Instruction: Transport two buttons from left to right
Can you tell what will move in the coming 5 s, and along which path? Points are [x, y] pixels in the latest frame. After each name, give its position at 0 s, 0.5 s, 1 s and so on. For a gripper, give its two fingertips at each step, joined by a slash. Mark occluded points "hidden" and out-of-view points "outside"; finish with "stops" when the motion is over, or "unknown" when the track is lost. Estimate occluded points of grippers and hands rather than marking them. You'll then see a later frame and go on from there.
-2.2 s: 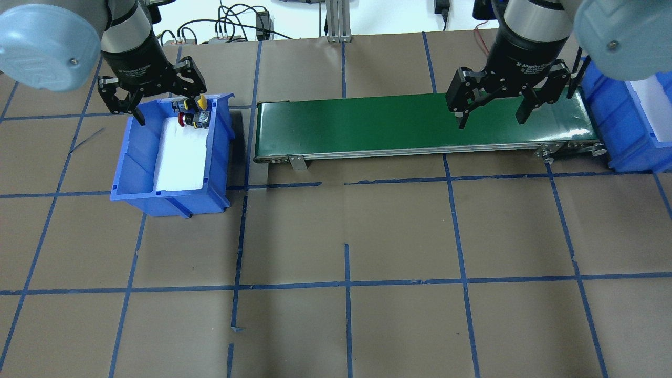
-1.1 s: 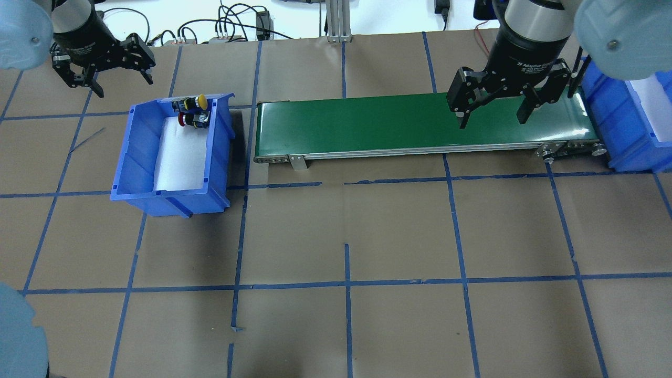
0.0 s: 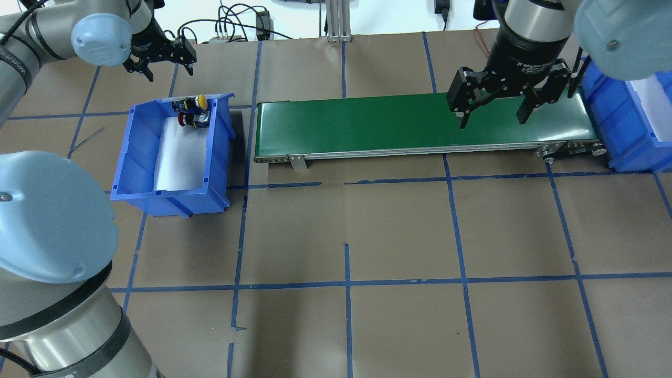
yellow push button: [190, 104] [190, 104] [190, 104] [190, 105] [190, 107] [190, 107] [190, 107] [190, 107] [190, 107] [182, 95] [197, 71]
robot's left gripper: [154, 79]/[190, 73] [165, 83]/[200, 80] [173, 93]/[206, 89] [175, 100]/[208, 96] [173, 98]/[206, 95] [171, 99]/[204, 95] [171, 102]/[204, 99] [173, 105]/[206, 101] [175, 107]/[207, 104] [170, 95]/[198, 92] [167, 69]/[199, 65]

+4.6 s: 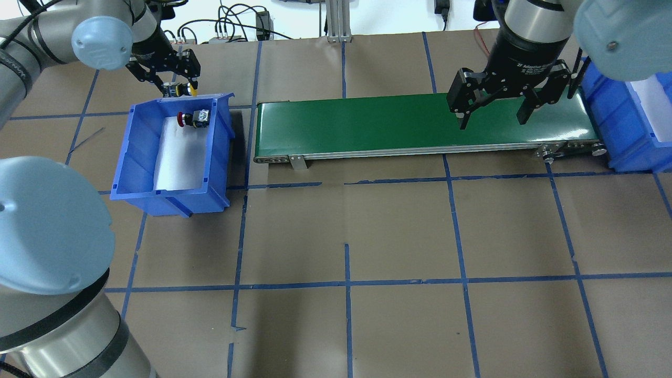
yellow push button: [180, 90] [201, 66] [251, 71] [279, 86] [283, 106] [288, 115] [293, 114] [298, 114] [304, 114] [309, 114] [313, 114]
robot's left gripper: [166, 90]/[195, 87] [180, 64]/[213, 60] [238, 71]/[271, 67] [265, 84]/[296, 80] [259, 84]/[297, 78] [198, 71]/[235, 65] [155, 84]/[190, 77] [165, 101]/[198, 94] [173, 109]/[206, 101] [176, 112]/[208, 104] [179, 115]/[209, 108]

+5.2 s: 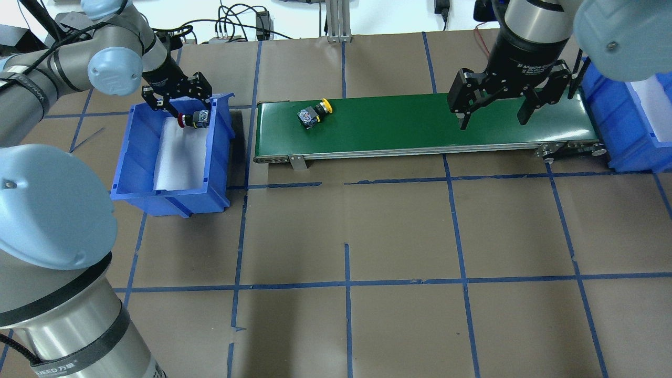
yellow push button: [315, 113] [320, 113] [325, 113] [329, 112] [335, 112] [340, 112] [346, 112] [351, 111] [355, 111] [360, 111] [366, 111]
red push button: [193, 119] [194, 119] [194, 119] [194, 119] [197, 119] [197, 117] [195, 116] [194, 114] [185, 114] [179, 113] [193, 108]
robot's left gripper: [180, 116]/[209, 109] [181, 118]/[211, 110] [179, 113]/[209, 106] [178, 118]/[210, 110] [183, 119]/[214, 113] [187, 122]/[218, 116] [187, 121]/[214, 116] [182, 117]/[209, 112] [169, 117]/[196, 112] [165, 116]/[192, 111] [185, 109]/[212, 105]
robot's right gripper: [464, 125]/[518, 121] [464, 125]/[518, 121] [464, 125]/[518, 121] [464, 125]/[518, 121] [463, 125]/[518, 121] [459, 118]/[513, 116] [447, 104]/[498, 109] [439, 102]/[485, 119] [410, 104]/[449, 125] [383, 103]/[414, 124] [372, 89]/[402, 109]

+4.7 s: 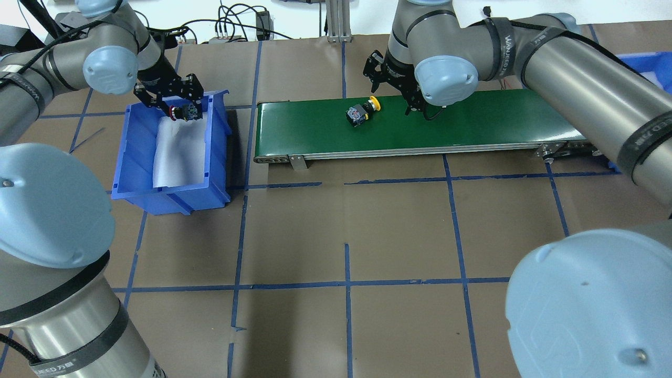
yellow push button: [363, 111] [369, 110] [374, 110] [379, 110] [385, 110] [390, 110] [403, 110] [456, 98] [544, 85] [648, 87] hidden
red push button: [186, 111] [199, 106] [193, 102] [185, 98] [191, 76] [237, 71] [267, 83] [284, 95] [294, 102] [299, 102] [305, 101]
robot's left gripper: [172, 114]/[200, 109] [189, 107]/[217, 103] [178, 107]/[205, 103] [172, 102]/[200, 97] [164, 73]/[197, 68] [223, 72]/[256, 67] [255, 85]/[286, 80] [259, 92]/[295, 85] [251, 90]/[287, 81] [218, 75]/[255, 65] [184, 52]/[225, 47]
robot's right gripper: [377, 92]/[408, 113] [368, 94]/[398, 115] [366, 102]/[396, 121] [368, 101]/[398, 119] [377, 101]/[407, 116] [386, 105]/[405, 113] [399, 105]/[412, 109] [446, 93]/[460, 92] [532, 79]/[547, 76] [640, 82]/[657, 78] outside

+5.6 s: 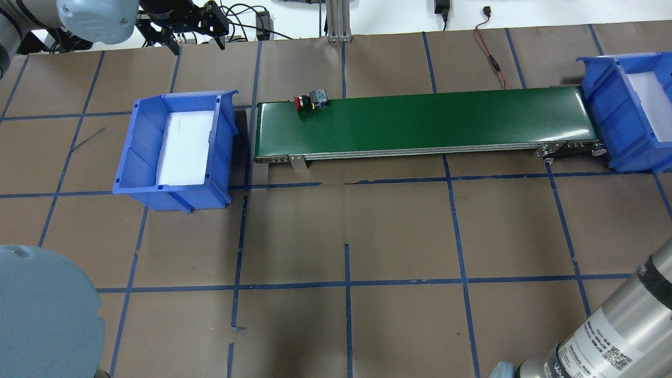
yellow push button: hidden [667, 94] [663, 99] [657, 107] [652, 111] [646, 110] [642, 108] [642, 108] [642, 108] [642, 108] hidden
red push button: [311, 101] [317, 101] [323, 100] [328, 100] [334, 100] [340, 99] [346, 99] [352, 98] [358, 98] [363, 98] [370, 98]
robot's right gripper: outside [662, 85]/outside [650, 94]/[663, 92] [641, 103]/[655, 101] [641, 108]/[655, 106] [633, 104]/[668, 99] [657, 80]/outside [621, 50]/[660, 41] [515, 47]/[553, 38] [435, 76]/[468, 63] [391, 88]/[426, 80]

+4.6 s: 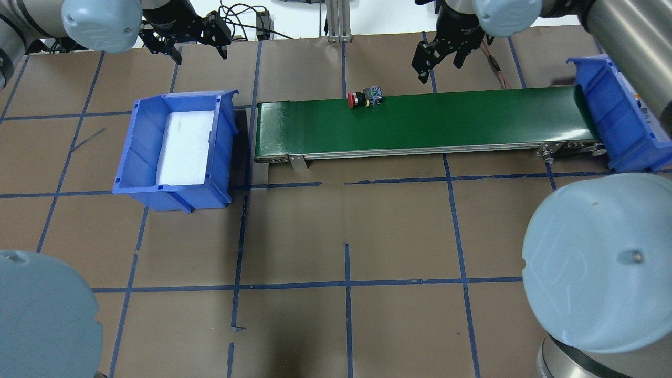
red push button: [364, 98] [371, 97] [377, 97] [383, 97] [389, 97] [394, 99] [394, 98] [414, 89] [493, 83] [571, 78] [650, 72]
robot's right gripper: [423, 81]/[455, 67] [388, 88]/[424, 83] [380, 83]/[416, 85] [376, 81]/[412, 84] [376, 85]/[411, 88] [381, 90]/[412, 92] [391, 92]/[408, 92] [412, 82]/[430, 82] [498, 64]/[516, 61] [615, 65]/[632, 58] [649, 59]/[666, 52]

